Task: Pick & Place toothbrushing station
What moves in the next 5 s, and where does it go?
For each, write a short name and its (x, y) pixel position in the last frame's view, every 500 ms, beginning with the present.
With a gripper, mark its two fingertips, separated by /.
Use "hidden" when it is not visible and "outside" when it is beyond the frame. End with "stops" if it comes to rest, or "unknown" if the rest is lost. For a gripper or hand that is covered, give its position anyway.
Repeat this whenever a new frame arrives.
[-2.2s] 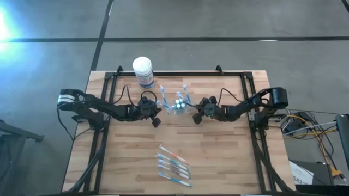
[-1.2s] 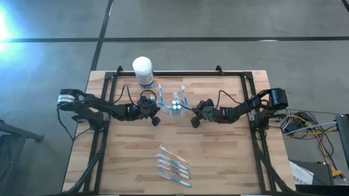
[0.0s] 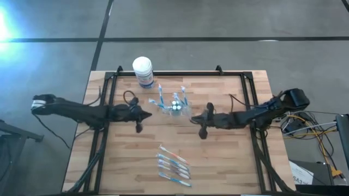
orange and white toothbrush: (174, 155) (174, 155) (174, 155) (174, 155) (174, 155) (174, 155) (173, 153) (178, 148) (191, 142) (204, 134) (217, 123)
robot's left gripper: (152, 114)/(153, 115) (146, 121)/(146, 121) (143, 124)/(143, 124) (143, 125)/(143, 126) stops
robot's right gripper: (191, 118)/(191, 118) (192, 130)/(192, 130) (189, 140)/(189, 140) (175, 158)/(176, 156) (173, 161)/(175, 155) (173, 157)/(175, 151) (173, 155)/(175, 152) (173, 146)/(173, 146) (184, 148)/(184, 147) (204, 135)/(204, 134) (217, 124)/(217, 124)

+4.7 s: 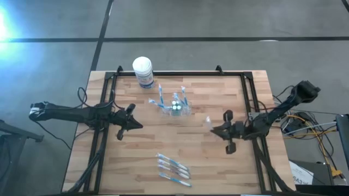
orange and white toothbrush: (212, 127) (221, 120) (224, 117) (222, 115) (214, 116) (199, 121) (191, 122) (184, 122) (179, 121) (179, 121) (169, 119)
robot's left gripper: (142, 126)/(142, 126) (142, 126)/(142, 126) (142, 125)/(142, 125) (144, 126)/(144, 126) (150, 123)/(149, 125) (160, 117)/(158, 124) (172, 119)/(170, 127) (178, 119)/(176, 127) (183, 119)/(180, 127) (182, 121)/(182, 122) (176, 120)/(176, 121)
robot's right gripper: (210, 130)/(210, 130) (223, 118)/(223, 118) (225, 119)/(225, 118) (222, 119)/(221, 119) (213, 119)/(213, 119) (199, 124)/(199, 124) (183, 125)/(183, 125) (179, 124)/(179, 124) (179, 123)/(179, 123) (179, 123)/(179, 123) (181, 125)/(182, 119)

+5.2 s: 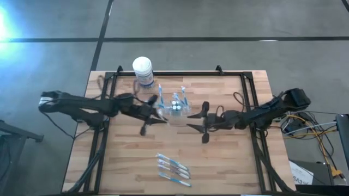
orange and white toothbrush: (165, 119) (144, 114) (128, 110) (128, 110) (133, 113) (134, 114) (134, 112) (136, 108) (145, 104) (156, 103) (165, 103)
robot's left gripper: (166, 119)/(166, 120) (139, 113)/(139, 114) (131, 111)/(130, 112) (129, 109)/(129, 110) (133, 112)/(133, 113) (134, 113)/(134, 114) (134, 113)/(134, 114) (136, 103)/(136, 104) (152, 104)/(152, 105) (164, 102)/(164, 103) (169, 100)/(169, 101)
robot's right gripper: (186, 124)/(187, 118) (203, 117)/(203, 117) (216, 113)/(216, 113) (219, 112)/(218, 112) (219, 111)/(219, 111) (218, 110)/(218, 110) stops

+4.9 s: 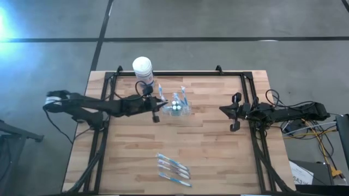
orange and white toothbrush: (164, 103) (167, 104) (168, 105) (168, 106) (167, 108) (166, 110) stops
robot's left gripper: (168, 100)/(168, 101) (171, 101)/(171, 101) (172, 102)/(172, 103) (172, 102)/(172, 104) (171, 99)/(173, 105) (164, 92)/(168, 101) (154, 98)/(155, 109) (137, 108)/(136, 110) (136, 111)/(136, 112) (138, 119)/(138, 119) (138, 120)/(138, 121)
robot's right gripper: (219, 108)/(219, 108) (219, 108)/(219, 108) (219, 108)/(219, 108) (219, 108)/(219, 108) (219, 108)/(219, 108) (219, 108)/(219, 108) (219, 108)/(219, 108) (219, 108)/(219, 108) (219, 108)/(219, 108) (217, 108)/(217, 108) (208, 107)/(208, 107)

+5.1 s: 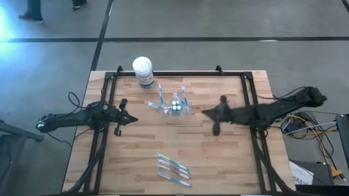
blue and white toothbrush: (173, 162) (173, 162) (173, 162) (173, 162) (173, 162) (173, 163) (172, 160) (171, 156) (176, 143) (201, 122) (214, 113)
robot's right gripper: (202, 112)/(202, 112) (180, 139)/(180, 139) (170, 158)/(170, 158) (172, 164)/(173, 159) (175, 163)/(176, 159) (174, 166)/(176, 162) (177, 161)/(178, 159) (175, 155)/(175, 155) (177, 145)/(178, 145) (203, 120)/(203, 120) (217, 113)/(217, 113)

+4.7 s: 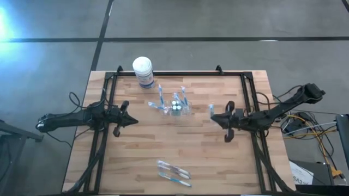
blue and white toothbrush: (212, 115) (216, 112) (220, 109) (214, 110) (191, 114) (168, 115) (147, 114) (143, 113) stops
robot's left gripper: (138, 122)/(138, 123) (138, 122)/(138, 123) (139, 122)/(139, 123) (139, 122)/(138, 122) (136, 119)/(135, 122) (141, 117)/(139, 122) (145, 114)/(144, 119) (145, 112)/(143, 118) (146, 110)/(145, 116) (148, 110)/(147, 116) (148, 114)/(148, 115)
robot's right gripper: (211, 117)/(211, 117) (219, 112)/(219, 112) (219, 111)/(219, 111) (214, 110)/(214, 110) (192, 116)/(192, 116) (165, 118)/(165, 118) (146, 116)/(146, 115) (143, 113)/(143, 113) stops

